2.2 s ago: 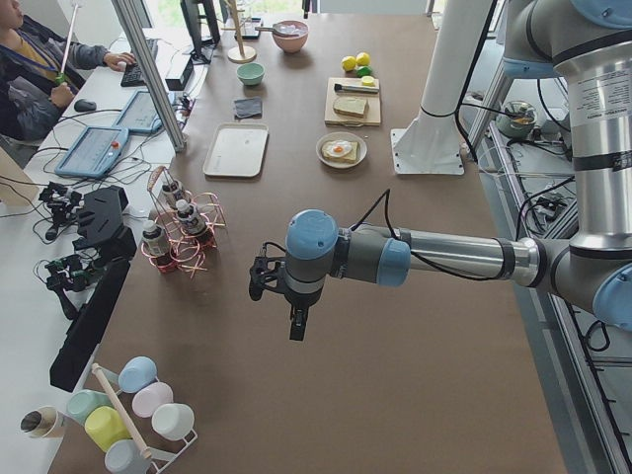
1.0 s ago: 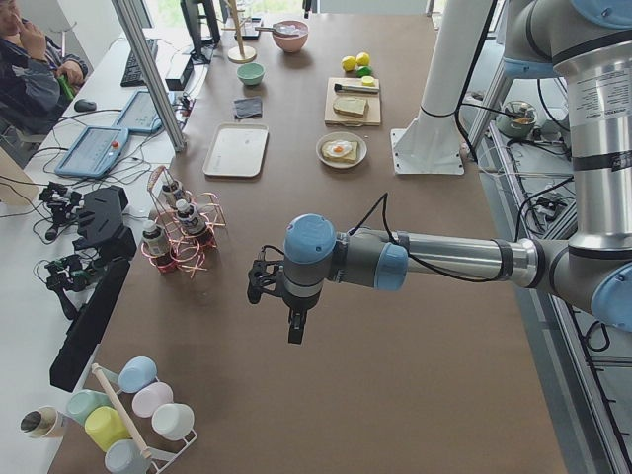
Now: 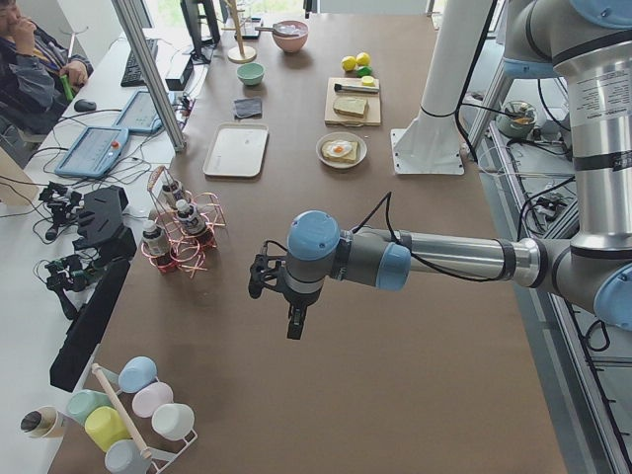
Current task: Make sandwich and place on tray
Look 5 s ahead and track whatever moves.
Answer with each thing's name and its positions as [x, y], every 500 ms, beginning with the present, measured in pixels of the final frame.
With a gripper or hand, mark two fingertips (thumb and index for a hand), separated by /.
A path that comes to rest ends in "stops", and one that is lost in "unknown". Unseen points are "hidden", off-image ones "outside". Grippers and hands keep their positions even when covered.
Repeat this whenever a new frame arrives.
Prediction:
reacher stick with green handle: [68, 64] [69, 68] [69, 72] [67, 71] [68, 50] [68, 34] [65, 34] stops
hand on the left: [15, 26]/[20, 16] [40, 47]/[46, 45] [65, 69]/[73, 74] [72, 73]/[79, 79] [70, 70]/[78, 78] [68, 68]/[78, 77] outside outside outside outside outside
hand on the right: [62, 71]/[74, 80] [67, 71]/[77, 80] [73, 70]/[81, 81] [71, 65]/[78, 74] [73, 59]/[80, 66] [72, 53]/[78, 58] [62, 45]/[64, 45] [53, 37]/[51, 33] [46, 32]/[41, 24] stops
robot's left gripper: [293, 333]/[299, 297] [289, 326]/[297, 291] [294, 317]/[302, 283] [295, 316]/[304, 282] [295, 317]/[304, 283] [295, 318]/[304, 284] [293, 315]/[302, 281] stops
robot's right gripper: [308, 22]/[307, 13] [308, 25]/[307, 16] [308, 36]/[309, 28] [320, 56]/[322, 49] [332, 82]/[335, 75] [335, 98]/[337, 93] [340, 101]/[342, 95] [344, 104]/[345, 99] [346, 105]/[346, 102] [344, 102]/[345, 101] [340, 105]/[341, 104]

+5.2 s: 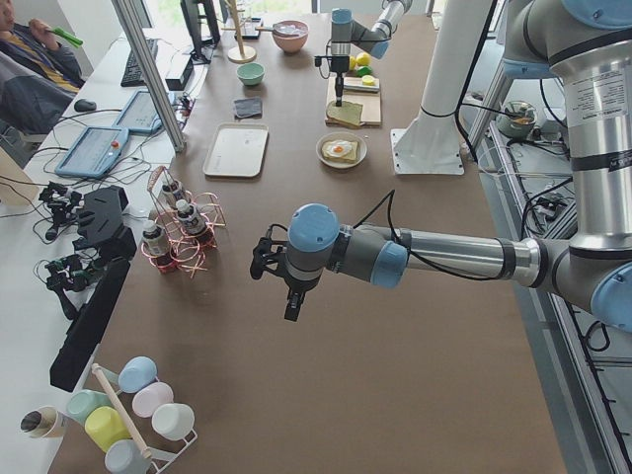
top bread slice: [345, 113] [342, 126] [339, 139] [340, 142] [342, 144] [343, 145] [343, 145] [343, 145] [343, 145] hidden hidden
reacher stick with green handle: [62, 35] [62, 35] [62, 35] [62, 36] [62, 37] [62, 37] [62, 36] [61, 35] [60, 37] [57, 48] [54, 60]
hand on the left: outside outside outside outside outside [5, 10]/[10, 3] [6, 9]/[12, 3] [9, 11]/[15, 6] [25, 27]/[33, 30] [37, 47]/[45, 52] [49, 68]/[56, 73]
hand on the right: [48, 33]/[42, 25] [48, 33]/[42, 25] [48, 33]/[42, 25] [48, 33]/[42, 25] [48, 34]/[42, 25] [47, 34]/[42, 26] [47, 34]/[42, 26] [46, 33]/[41, 26] [45, 34]/[40, 26] [41, 42]/[35, 33] [37, 49]/[30, 40]
robot's left gripper: [292, 313]/[301, 279] [290, 312]/[299, 278] [290, 312]/[299, 278] [290, 311]/[299, 278] [291, 312]/[300, 278] [292, 313]/[300, 279] [294, 316]/[302, 282] [295, 317]/[303, 283] [293, 314]/[299, 280] [291, 296]/[296, 264] [300, 229]/[301, 203]
robot's right gripper: [338, 110]/[338, 109] [334, 124]/[334, 124] [331, 137]/[331, 136] [335, 141]/[335, 140] [334, 141]/[335, 137] [324, 120]/[326, 116] [314, 82]/[315, 78] [317, 49]/[315, 44] [321, 24]/[318, 16] [323, 14]/[319, 5] [322, 14]/[318, 4]

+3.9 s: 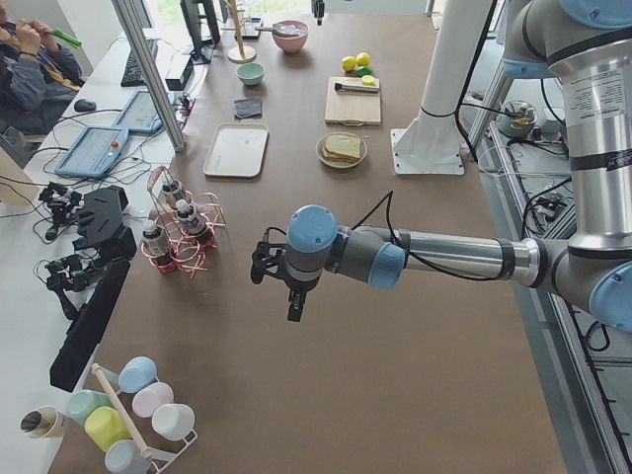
top bread slice: [343, 145] hidden hidden hidden [343, 145] [343, 145] [343, 145] [328, 141] [308, 136] [288, 132] [256, 136]
round white plate: [342, 150] hidden hidden hidden [342, 150] [342, 150] [342, 150] [327, 146] [308, 141] [288, 135] [256, 140]
bread slice with fried egg: [340, 151] hidden hidden hidden [340, 151] [340, 151] [340, 151] [326, 147] [307, 142] [287, 137] [255, 142]
reacher stick with green handle: [61, 35] [58, 46] [55, 57] [51, 68] [39, 59] [35, 61] [43, 75] [48, 71] [51, 60] [54, 49] [43, 44]
hand on the left: [22, 22]/[31, 25] [34, 43]/[42, 47] [46, 63]/[54, 68] [58, 84]/[65, 90] [52, 93]/[60, 99] [50, 99]/[58, 104] [54, 103]/[62, 106] [57, 102]/[65, 105] [60, 100]/[67, 103] [62, 97]/[69, 102] [54, 91]/[62, 97]
hand on the right: [46, 33]/[41, 25] [42, 40]/[37, 32] [38, 47]/[32, 39] [34, 54]/[27, 46] [35, 60]/[37, 61] outside outside outside outside outside outside
robot's left gripper: [294, 314]/[300, 280] [290, 309]/[296, 276] [298, 242]/[300, 215] [314, 187]/[313, 165] [329, 170]/[329, 152] [336, 170]/[336, 156] [339, 171]/[339, 162] [339, 169]/[339, 167] [333, 161]/[333, 160] [291, 152]/[291, 151] [246, 152]/[246, 151]
robot's right gripper: [320, 29]/[317, 22] [323, 15]/[319, 5] [322, 14]/[318, 4] [320, 14]/[316, 5] [319, 18]/[314, 9] stops

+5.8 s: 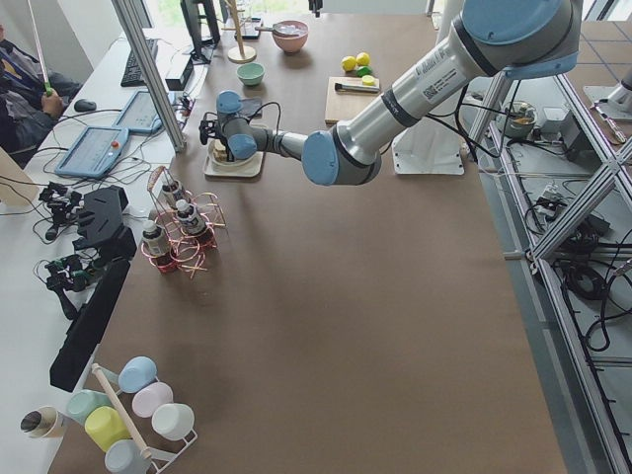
reacher stick with green handle: [38, 41] [44, 45] [50, 46] [54, 45] [47, 44] [36, 42] [35, 41] [45, 41] [52, 43] [51, 52] [49, 59]
hand on the left: [51, 91]/[59, 98] [57, 97]/[65, 102] [61, 100]/[69, 102] [64, 98]/[72, 100] [57, 93]/[65, 97] [47, 87]/[56, 94] [45, 85]/[53, 92] [51, 88]/[60, 94] [56, 90]/[64, 96] outside outside
robot's left gripper: [232, 160]/[232, 157] [242, 165]/[242, 146] [255, 178]/[259, 158] [258, 222]/[272, 200] [272, 294]/[291, 267] [299, 314]/[313, 281] [304, 328]/[317, 294] [308, 338]/[320, 304] [306, 340]/[318, 305] [304, 336]/[315, 301] [299, 330]/[310, 296]
robot's right gripper: [319, 21]/[313, 15] [319, 23]/[313, 17] [319, 24]/[313, 18] [319, 24]/[313, 18] [319, 22]/[314, 15] [322, 15]/[318, 7] stops

